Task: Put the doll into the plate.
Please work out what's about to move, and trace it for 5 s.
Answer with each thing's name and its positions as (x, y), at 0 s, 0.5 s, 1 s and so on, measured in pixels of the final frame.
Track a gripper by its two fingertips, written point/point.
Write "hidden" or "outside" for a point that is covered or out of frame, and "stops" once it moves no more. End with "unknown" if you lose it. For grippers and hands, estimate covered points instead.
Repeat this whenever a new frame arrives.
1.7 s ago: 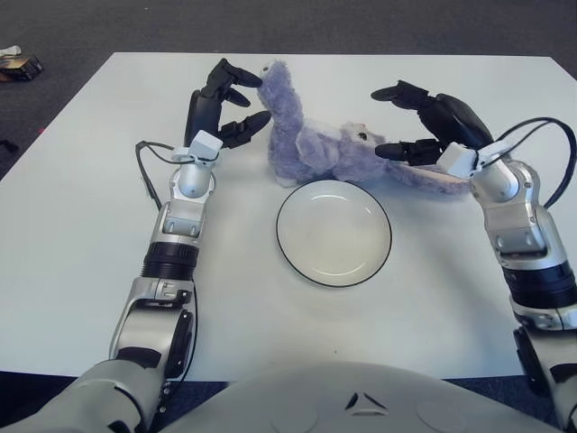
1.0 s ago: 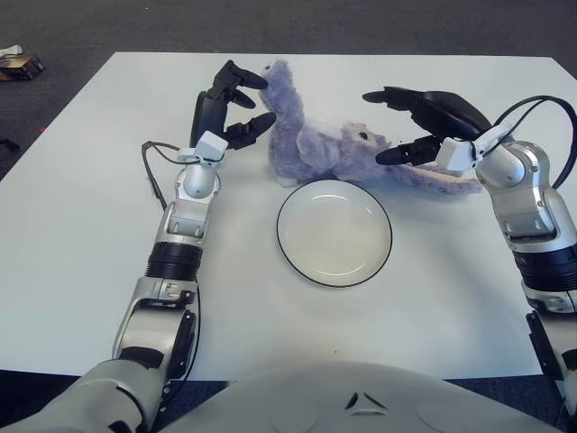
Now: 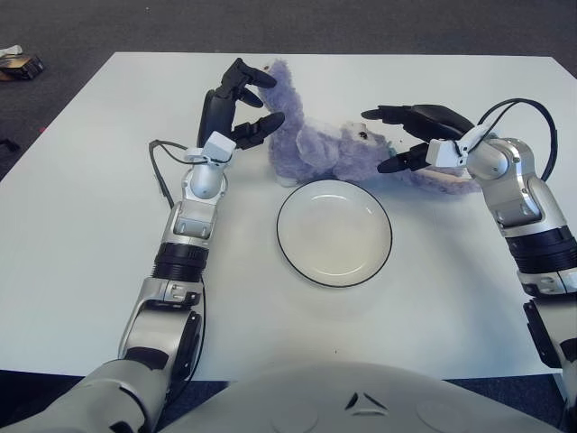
purple plush rabbit doll: (330, 147) (330, 146) (330, 144) (330, 143) (331, 139) (331, 135) (331, 133) (331, 131) (332, 133) (333, 127) (334, 121)
left gripper: (284, 115)/(276, 83) (285, 114)/(277, 80) (287, 112)/(278, 78) (287, 111)/(279, 78) (290, 112)/(282, 78) (293, 112)/(284, 77) (295, 112)/(286, 77) (295, 112)/(286, 77) (295, 112)/(286, 78) (267, 109)/(258, 82) (239, 106)/(230, 86)
right gripper: (378, 169)/(362, 115) (376, 173)/(362, 119) (375, 177)/(362, 123) (374, 179)/(361, 124) (368, 179)/(360, 125) (363, 178)/(361, 125) (357, 171)/(363, 124) (353, 166)/(364, 124) (353, 168)/(366, 128) (362, 165)/(370, 121) (370, 161)/(374, 115)

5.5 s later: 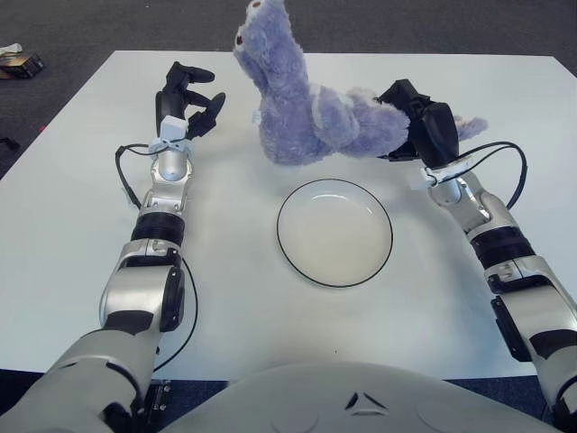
purple plush rabbit doll: (332, 114) (330, 110) (329, 130) (328, 150) (329, 168) (330, 187) (329, 198) stops
left gripper: (224, 94)/(215, 78) (207, 88)/(197, 80) (215, 88)/(207, 79) (222, 86)/(217, 76) (231, 81)/(226, 71) (239, 76)/(235, 66) (245, 72)/(240, 62) (247, 73)/(243, 63) (252, 74)/(246, 64) (255, 75)/(250, 64) (259, 75)/(254, 65)
right gripper: (375, 156)/(375, 103) (386, 151)/(379, 95) (389, 164)/(378, 110) (392, 177)/(377, 125) (395, 189)/(376, 141) (398, 202)/(375, 156) (400, 212)/(373, 166) (391, 222)/(362, 156) (399, 227)/(362, 146) (412, 213)/(377, 123) (425, 195)/(395, 96)

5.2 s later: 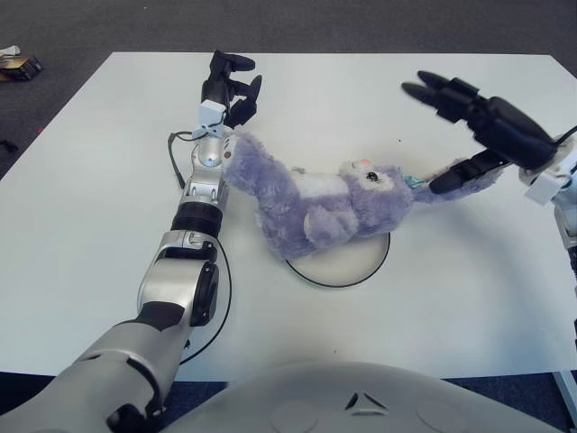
purple plush rabbit doll: (332, 199) (332, 199) (332, 199) (332, 199) (332, 199) (332, 199) (330, 202) (314, 206) (298, 210) (291, 212) (290, 212)
white plate with dark rim: (334, 233) (334, 233) (334, 233) (334, 233) (334, 233) (334, 233) (334, 233) (322, 237) (310, 241) (305, 243) (303, 243)
left gripper: (261, 76)/(255, 65) (262, 78)/(257, 67) (263, 77)/(258, 66) (261, 82)/(258, 71) (255, 86)/(252, 76) (254, 90)/(252, 79) (249, 114)/(247, 98) (243, 128)/(237, 108) (238, 141)/(226, 119) (238, 148)/(224, 123) (242, 150)/(229, 124)
right gripper: (430, 188)/(402, 86) (463, 149)/(472, 38) (468, 149)/(497, 81) (511, 115)/(520, 96) (488, 143)/(509, 124) (480, 159)/(499, 132) (444, 170)/(457, 152) (434, 172)/(449, 153) (424, 173)/(441, 155) (420, 174)/(436, 156) (419, 174)/(435, 157)

